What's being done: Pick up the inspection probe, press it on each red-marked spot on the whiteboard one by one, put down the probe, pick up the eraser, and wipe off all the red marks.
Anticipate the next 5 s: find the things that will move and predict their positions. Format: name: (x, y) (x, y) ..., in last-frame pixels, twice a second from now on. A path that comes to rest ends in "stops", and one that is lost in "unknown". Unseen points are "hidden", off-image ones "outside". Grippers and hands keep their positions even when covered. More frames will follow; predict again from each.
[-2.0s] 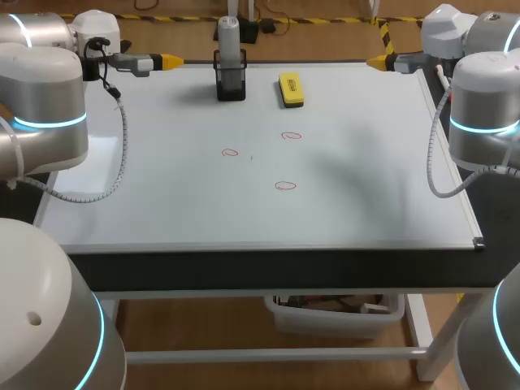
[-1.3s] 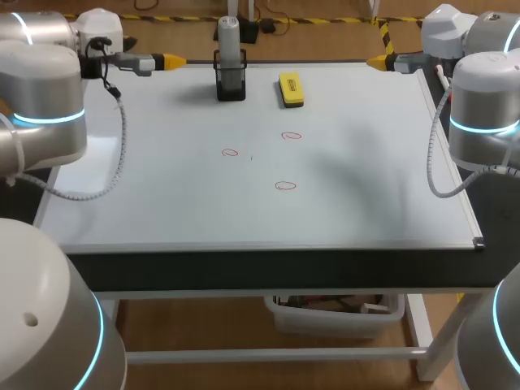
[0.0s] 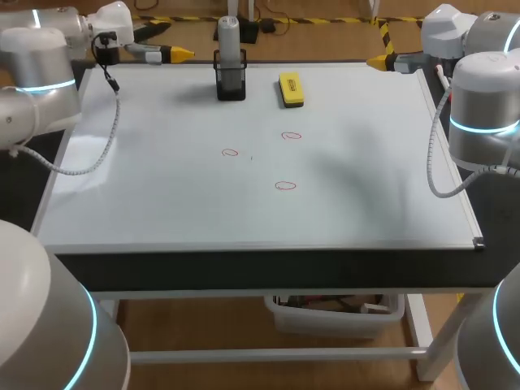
grey inspection probe: (230, 54) (230, 54) (230, 54) (230, 54) (230, 54) (230, 54) (230, 54) (231, 54) (230, 53) (228, 47) (227, 39)
robot's left gripper: (181, 37) (193, 31) (206, 34) (221, 36) (232, 37) (238, 37) (240, 37) (240, 37) (239, 35) (237, 28) (236, 19)

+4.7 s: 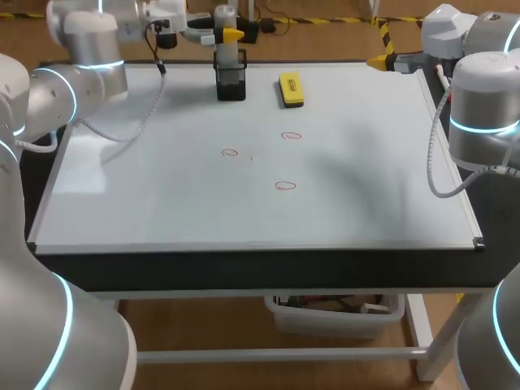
grey inspection probe: (227, 44) (226, 36) (224, 27) (215, 21) (197, 19) (172, 26) (148, 37) (140, 48) (140, 51) stops
robot's left gripper: (236, 25) (236, 15) (238, 3) outside outside (179, 3) (154, 15) (148, 28) stops

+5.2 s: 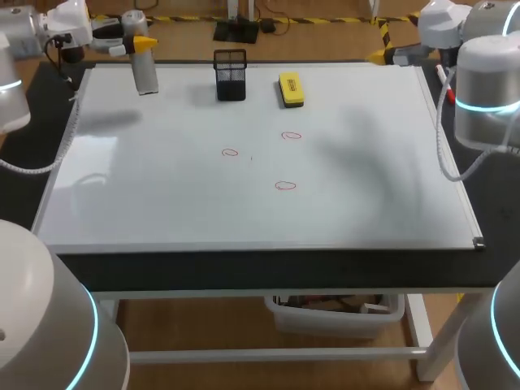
robot's right gripper: (389, 39) (382, 30) (373, 25) (360, 27) (345, 32) (331, 33) (331, 33) (328, 29) (323, 37) (315, 46) (313, 54)

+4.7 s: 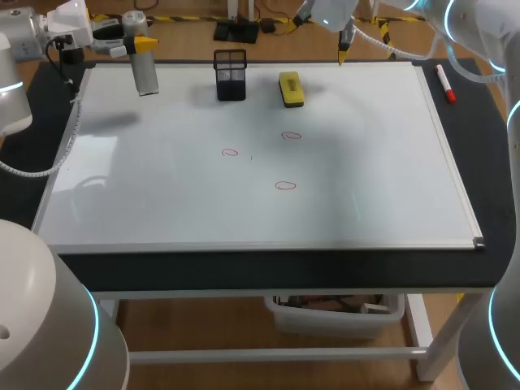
robot's right gripper: (314, 49) (310, 57) (304, 63) (298, 68) (299, 67) (302, 61) (301, 62) (300, 63) (299, 66) (295, 74) (295, 79)

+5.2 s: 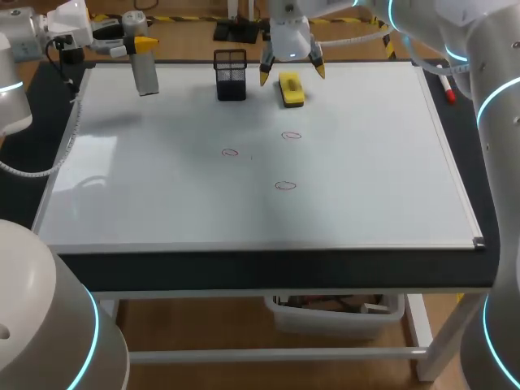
yellow whiteboard eraser: (291, 89) (291, 89) (291, 89) (293, 89) (298, 82) (313, 71) (332, 67) (351, 72) (362, 78) (372, 83) (376, 87)
robot's right gripper: (294, 81) (295, 86) (295, 87) (294, 88) (298, 83) (315, 69) (335, 66) (354, 69) (363, 75) (374, 80) (378, 84)

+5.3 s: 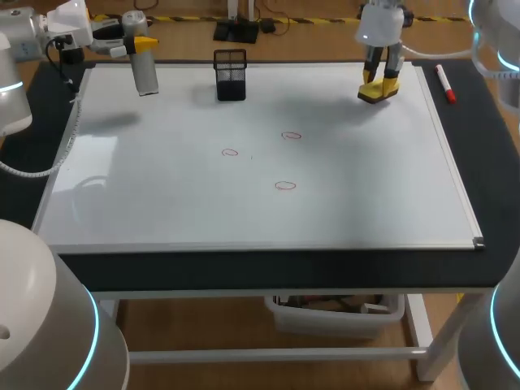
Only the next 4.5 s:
grey inspection probe: (141, 54) (141, 54) (141, 54) (141, 54) (147, 56) (158, 60) (168, 64) (196, 83) (210, 99) (220, 109)
robot's left gripper: (148, 31) (148, 31) (148, 31) (148, 31) (148, 31) (154, 31) (171, 39) (208, 61) (222, 80) (231, 90)

